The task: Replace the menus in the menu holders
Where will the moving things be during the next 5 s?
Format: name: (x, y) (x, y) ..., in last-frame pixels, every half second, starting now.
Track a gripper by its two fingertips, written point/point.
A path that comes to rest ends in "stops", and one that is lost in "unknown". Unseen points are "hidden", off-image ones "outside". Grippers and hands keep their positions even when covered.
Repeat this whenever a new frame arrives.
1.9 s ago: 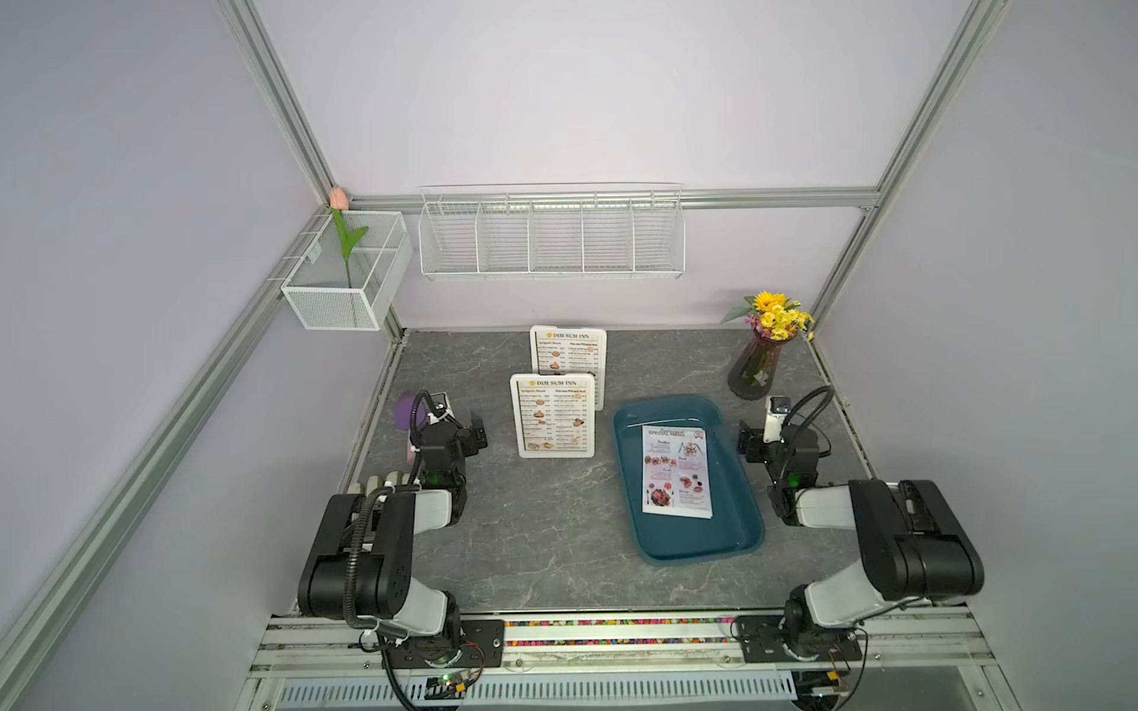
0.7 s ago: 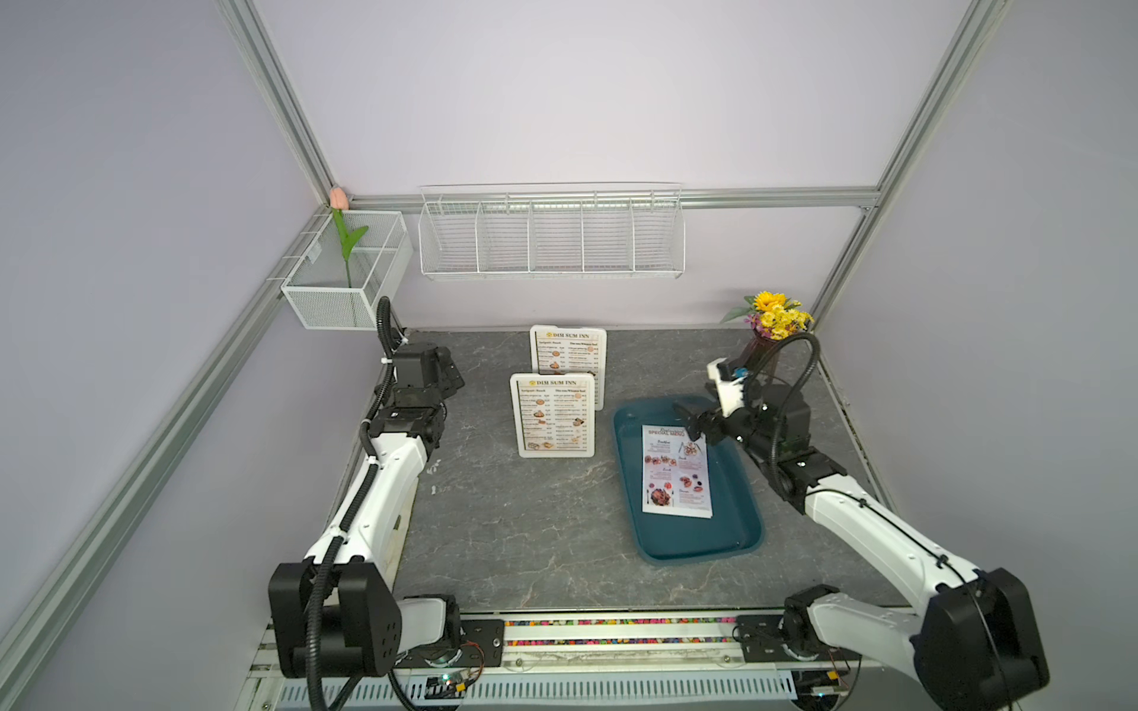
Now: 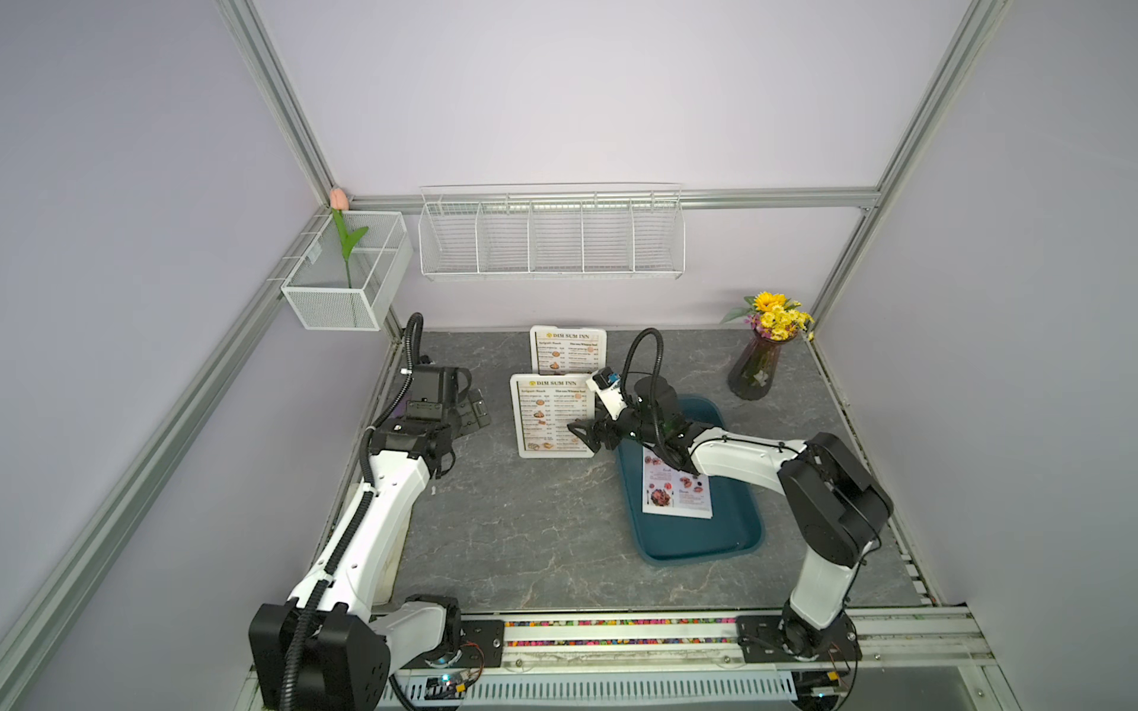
left gripper: (487, 421)/(477, 395) (491, 427)/(482, 396) (530, 439)/(525, 409) (522, 437)/(517, 408) (515, 434)/(509, 407) (512, 434)/(507, 407) stops
right gripper: (569, 428)/(592, 450) (557, 455)/(585, 476) (565, 416)/(590, 441) (558, 405)/(580, 428) (550, 395)/(569, 415) (548, 395)/(565, 414) stops

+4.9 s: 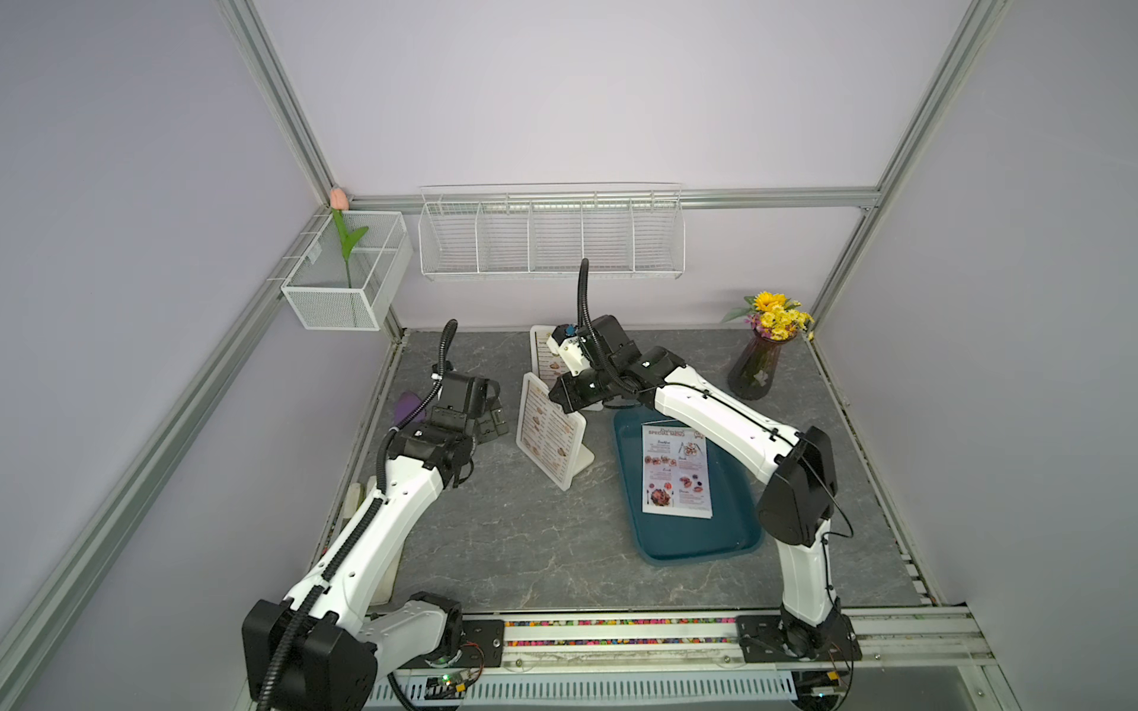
white and orange menu sheet: (549, 430) (552, 430) (553, 429) (556, 408) (560, 355) (525, 402) (491, 448) (474, 479) (466, 498) (461, 508) (461, 508)
left gripper: (505, 434)/(498, 407) (506, 433)/(500, 405) (507, 431)/(501, 402) (502, 419)/(495, 391) (479, 399)/(468, 369) (463, 393)/(450, 364) (448, 386)/(433, 358) (435, 387)/(421, 362) (470, 413)/(460, 385) (524, 455)/(524, 425) (600, 528)/(612, 502)
right gripper: (551, 396)/(562, 409) (552, 394)/(560, 402) (553, 391)/(558, 396) (558, 370)/(562, 374) (565, 326)/(569, 330) (530, 367)/(534, 371) (495, 408)/(499, 412) (468, 435)/(479, 442) (537, 421)/(557, 439) (654, 435)/(673, 458) (681, 472)/(682, 499)

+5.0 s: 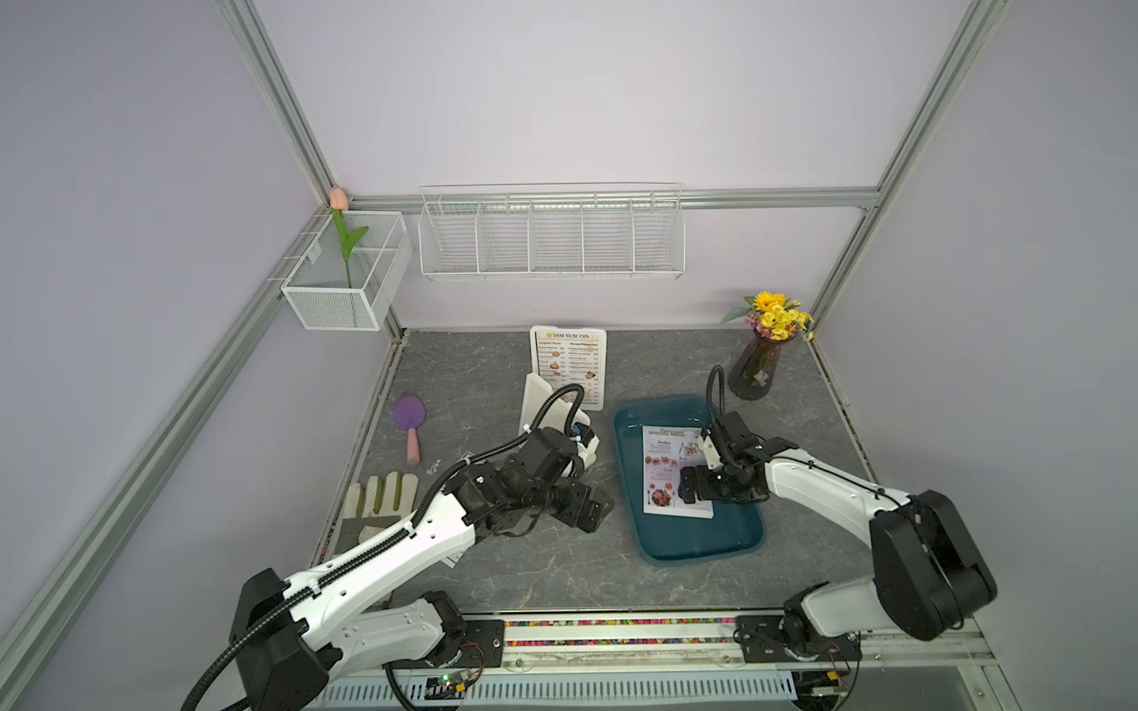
pink menu sheet: (676, 471) (670, 470) (664, 470) (659, 469) stops
left gripper: (599, 528)/(612, 503) (611, 522)/(622, 495) (623, 516)/(632, 487) (636, 511)/(643, 479) (645, 510)/(652, 478) (647, 512)/(654, 480) (647, 510)/(654, 478) (646, 504)/(654, 472) (640, 496)/(649, 462) stops
right gripper: (681, 473)/(683, 499) (674, 465)/(676, 491) (667, 456)/(669, 482) (661, 451)/(662, 476) (656, 458)/(658, 483) (653, 459)/(655, 485) (656, 457)/(658, 483) (655, 464)/(657, 490) stops

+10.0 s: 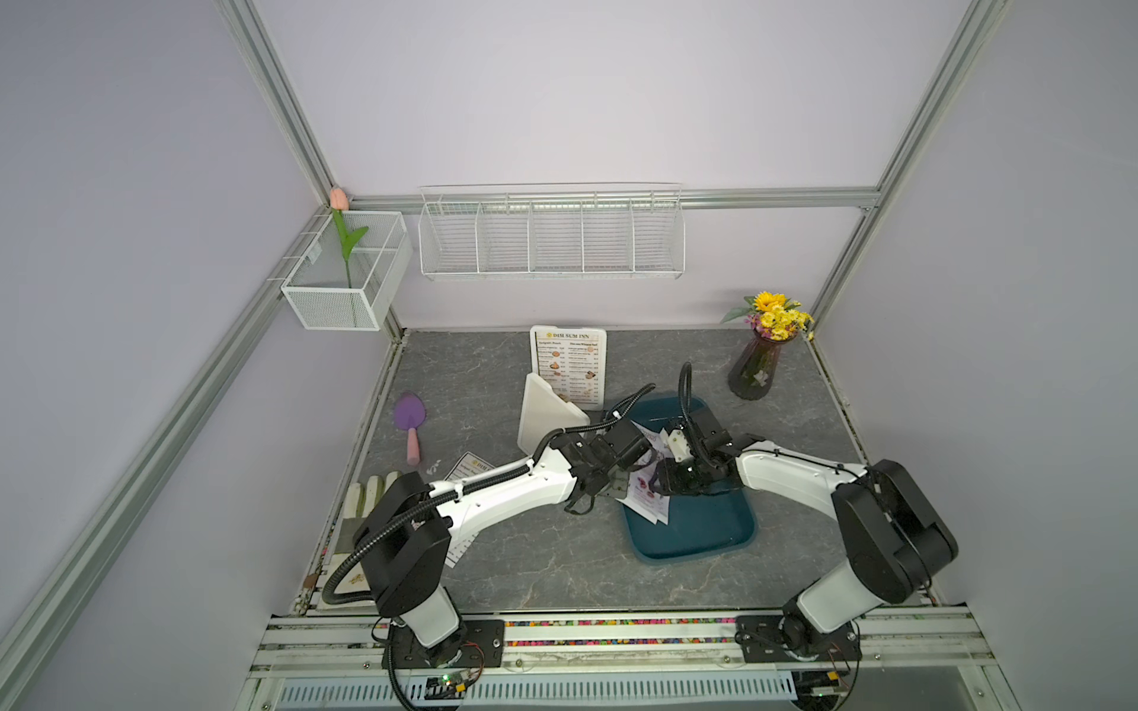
pink menu sheet: (651, 473) (654, 467) (661, 453) (667, 439) (685, 432) (736, 386) (699, 396) (685, 397) stops
left gripper: (628, 483)/(633, 475) (628, 475)/(631, 469) (635, 459)/(638, 454) (642, 443)/(645, 439) (663, 434)/(667, 430) (681, 425)/(685, 421) (672, 416)/(676, 412) (669, 410)/(672, 407) (670, 406)/(674, 402) (675, 402)/(679, 399) (677, 400)/(681, 396)
right gripper: (654, 469)/(654, 492) (654, 462)/(654, 485) (658, 446)/(664, 467) (662, 430)/(674, 450) (670, 425)/(670, 448) (720, 400)/(731, 423) (733, 419)/(745, 443) (727, 414)/(736, 440) (718, 411)/(724, 438) (713, 405)/(719, 434) (711, 399)/(718, 431)

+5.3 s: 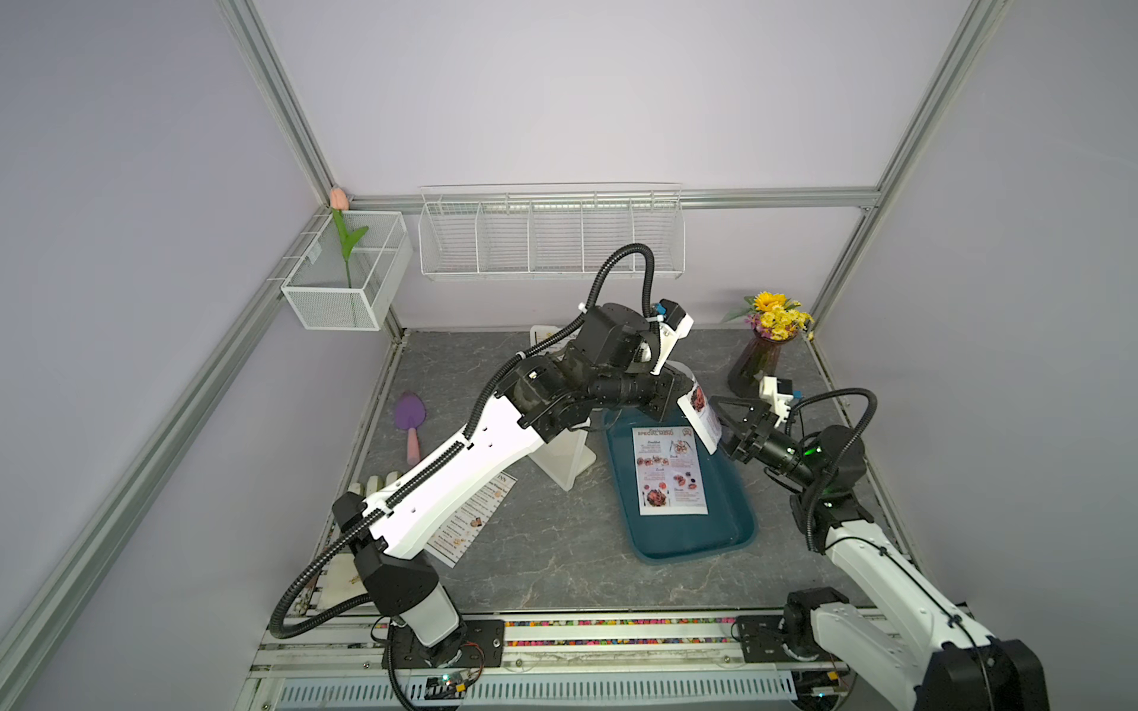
pink menu sheet: (692, 402) (692, 402) (692, 402) (695, 402) (695, 400) (697, 397) (702, 395) (708, 393) (711, 389) (722, 387) (734, 391)
left gripper: (677, 400)/(681, 396) (677, 400)/(681, 396) (679, 400)/(683, 396) (680, 399)/(684, 395) (678, 392)/(681, 388) (674, 388)/(678, 385) (671, 390)/(675, 386) (669, 391)/(672, 387) (669, 392)/(672, 386) (665, 399)/(668, 381) (651, 407)/(651, 377)
right gripper: (709, 398)/(717, 430) (709, 398)/(717, 430) (708, 398)/(715, 428) (724, 396)/(724, 431) (738, 385)/(728, 423) (744, 379)/(732, 416) (752, 376)/(740, 412) (759, 373)/(749, 409) (762, 376)/(755, 402) (760, 381)/(761, 389) (761, 382)/(763, 387)

